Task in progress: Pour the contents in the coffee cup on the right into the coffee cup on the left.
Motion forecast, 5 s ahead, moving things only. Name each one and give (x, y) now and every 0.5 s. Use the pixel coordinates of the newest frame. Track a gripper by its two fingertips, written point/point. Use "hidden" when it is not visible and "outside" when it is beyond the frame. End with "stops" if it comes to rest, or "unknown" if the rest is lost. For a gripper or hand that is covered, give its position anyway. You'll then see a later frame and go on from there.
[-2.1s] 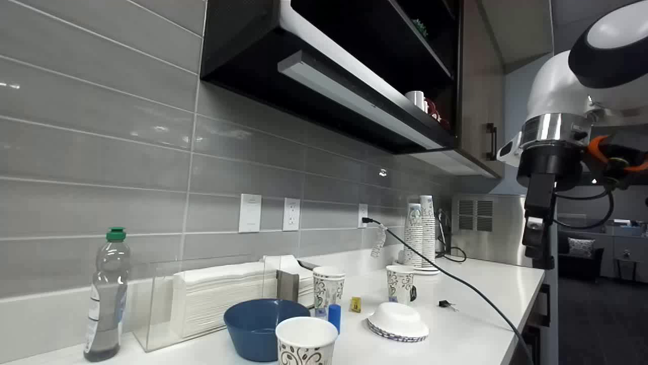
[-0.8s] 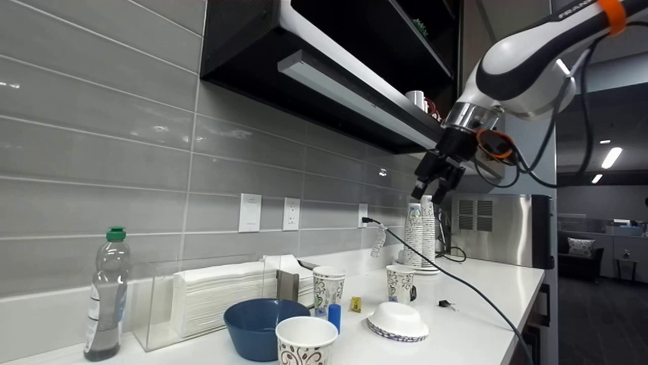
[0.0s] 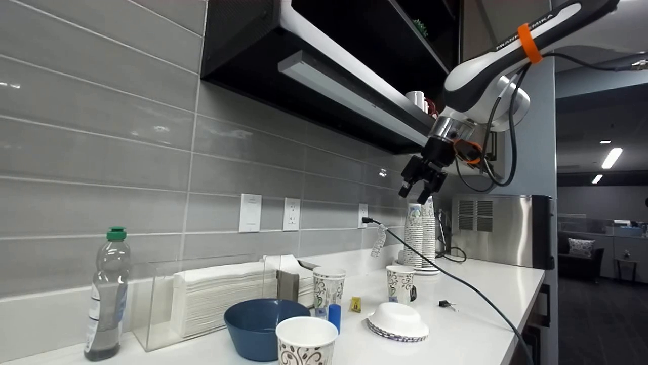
patterned paper coffee cup: (400, 285) (400, 285) (400, 285) (400, 285) (400, 285) (400, 284) (400, 283) (403, 265) (416, 247) (443, 265) (463, 288)
gripper: (420, 203)/(402, 197) (442, 218)/(422, 212) (443, 248)/(420, 244) (436, 260)/(412, 256) (434, 269)/(412, 267) (423, 275)/(409, 274) (410, 272)/(404, 272) (413, 247)/(412, 247) (422, 229)/(421, 229) (452, 241)/(451, 241) (470, 265)/(470, 265)

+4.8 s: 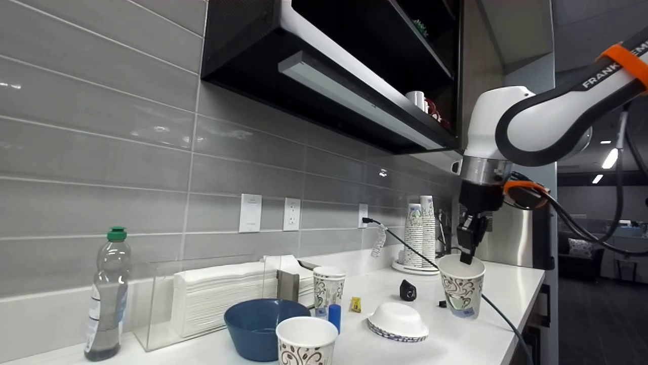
patterned paper coffee cup: (462, 285) (462, 292) (410, 297) (389, 259) (389, 262) (386, 255) (382, 249) (377, 245) (361, 253) (342, 250) (334, 256)
small brown piece: hidden hidden hidden hidden hidden hidden hidden (381, 264) (369, 270) hidden hidden
gripper: (465, 260)/(465, 260) (467, 267)/(466, 268) (411, 270)/(411, 271) (385, 233)/(385, 234) (385, 235)/(385, 237) (367, 244)/(367, 245) (357, 219)/(357, 221) (372, 216)/(372, 218) (347, 225)/(347, 227) (327, 220)/(327, 222) (320, 231)/(320, 233)

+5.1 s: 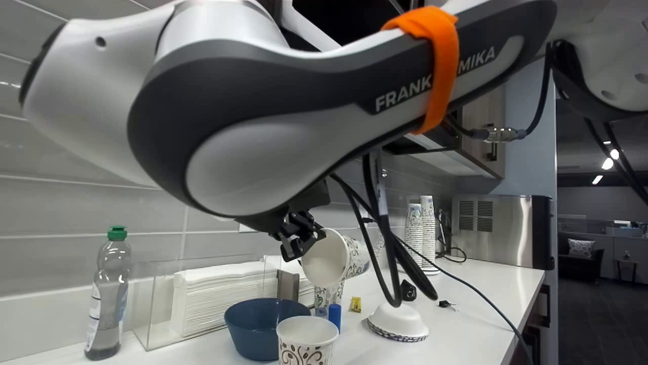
patterned paper coffee cup: (333, 258) (326, 255) (321, 254) hidden (304, 261) hidden (306, 271) (295, 272) (314, 286) (339, 297) (356, 319)
gripper: (319, 231)/(319, 233) (308, 229)/(309, 230) (302, 234)/(303, 235) (299, 231)/(300, 233) (295, 238)/(296, 240) (294, 236)/(295, 237) (287, 245)/(288, 247) (281, 246)/(281, 248) (308, 259)/(308, 260) (343, 271)/(343, 272) (360, 288)/(359, 289)

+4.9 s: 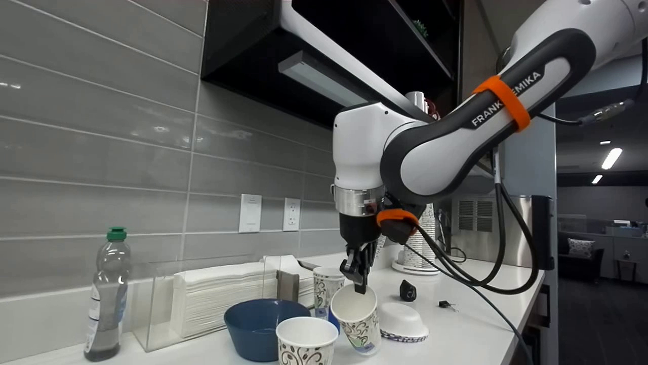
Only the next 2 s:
gripper: (360, 288)/(359, 289) (361, 290)/(361, 291) (364, 285)/(363, 285) (373, 298)/(368, 299) (388, 256)/(371, 259)

